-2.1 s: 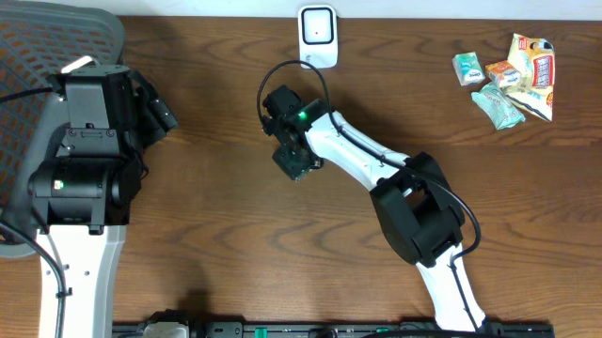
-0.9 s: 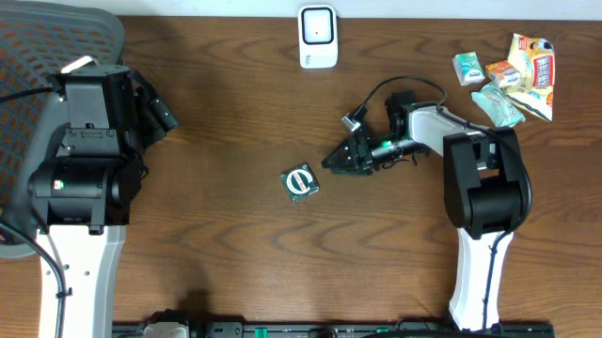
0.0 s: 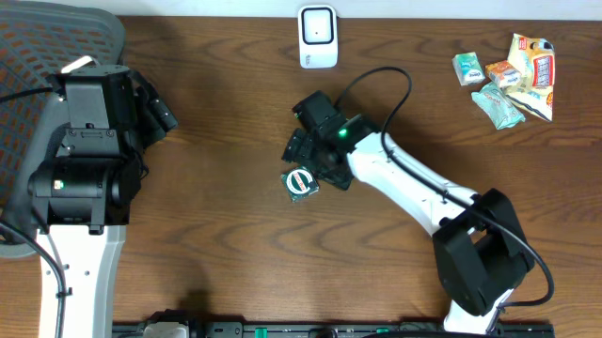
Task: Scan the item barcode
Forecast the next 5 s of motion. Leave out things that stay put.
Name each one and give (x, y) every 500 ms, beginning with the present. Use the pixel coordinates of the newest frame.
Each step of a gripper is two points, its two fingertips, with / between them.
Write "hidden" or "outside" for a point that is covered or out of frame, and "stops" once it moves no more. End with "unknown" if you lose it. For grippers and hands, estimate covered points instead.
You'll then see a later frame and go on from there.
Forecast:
small dark green box with round white label: (300, 182) (300, 182) (301, 187) (302, 191) (302, 193) (303, 195) hidden hidden hidden hidden hidden
robot's right gripper: (291, 156)/(329, 177) (288, 170)/(318, 195) (286, 181)/(308, 199) (297, 182)/(319, 200) (297, 189)/(319, 200) (267, 187)/(294, 186) (287, 194)/(331, 193) (282, 200)/(324, 197) stops

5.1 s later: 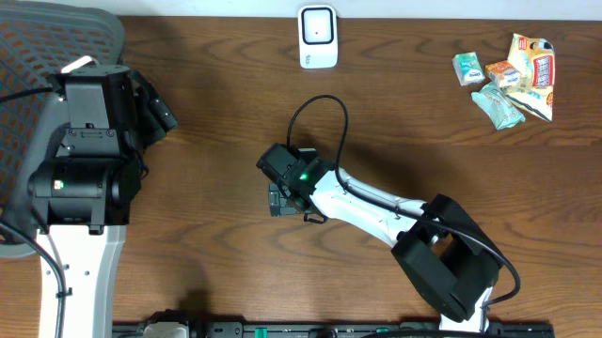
small dark green box with round white label: hidden hidden hidden (293, 195) (279, 195) (270, 190) (263, 218) stops
robot's right gripper: (280, 203)/(323, 200) (284, 197)/(325, 200) (292, 192)/(325, 200) (285, 194)/(310, 197) (268, 197)/(279, 198) (266, 198)/(266, 183) (264, 176)/(275, 153) (261, 212)/(293, 187) (256, 224)/(287, 194) (257, 226)/(289, 197) (258, 229)/(290, 201)

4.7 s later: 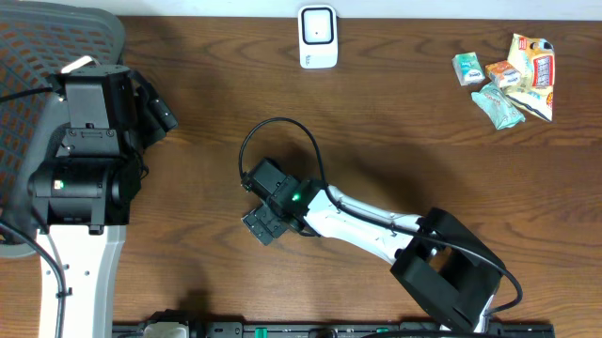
small dark green box with round white label: (262, 220) (262, 220) hidden hidden hidden (270, 188) (282, 154) (293, 138) stops
robot's right gripper: (256, 227)/(288, 198) (255, 231)/(287, 203) (251, 237)/(283, 208) (254, 238)/(280, 214) (259, 231)/(277, 216) (271, 199)/(286, 193) (289, 150)/(291, 147) (295, 145)/(294, 142) stops

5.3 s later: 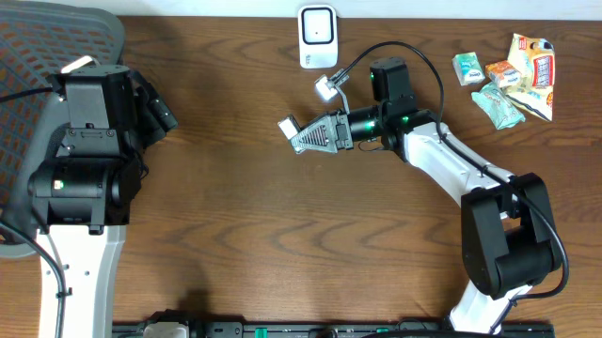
small dark green box with round white label: (292, 134) (291, 131) (288, 130) (299, 142) (324, 148) (333, 148) (339, 151) (340, 151) hidden (343, 143) (350, 128)
robot's right gripper: (293, 142)/(294, 138) (292, 139)/(293, 133) (288, 138)/(290, 132) (290, 144)/(297, 139) (326, 154)/(343, 146) (330, 155)/(348, 146) (334, 161)/(356, 150) (335, 160)/(370, 154) (323, 174)/(332, 176) (349, 158)/(357, 161) (341, 137)/(367, 141)

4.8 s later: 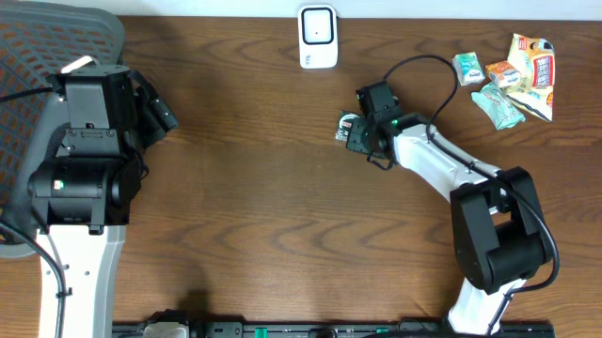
small dark green box with round white label: (349, 127) (351, 129) (351, 129) (351, 129) (351, 129) (351, 129) (351, 129) (351, 129) hidden (322, 77) (322, 77)
robot's right gripper: (354, 137)/(367, 141) (327, 109)/(370, 107) (327, 110)/(370, 107) (327, 106)/(369, 102) (330, 102)/(374, 98) (337, 102)/(379, 104) (334, 114)/(372, 122) (341, 123)/(365, 126) (328, 102)/(351, 103) (312, 33)/(335, 32) (310, 43)/(339, 42)

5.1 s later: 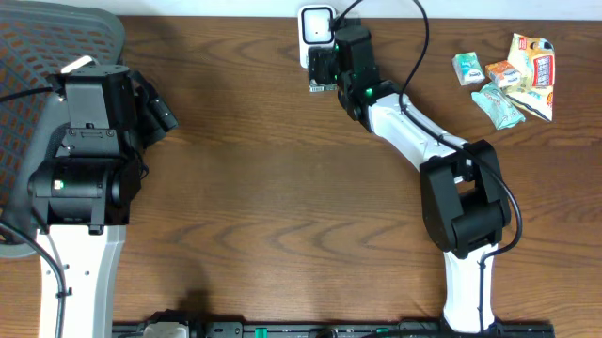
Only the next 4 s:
robot's right gripper: (310, 51)/(340, 50) (322, 64)/(322, 64) (322, 82)/(322, 82) (338, 97)/(338, 97) (304, 83)/(341, 78) (298, 69)/(334, 58) (301, 80)/(333, 69) (305, 85)/(330, 77) (307, 69)/(326, 63)

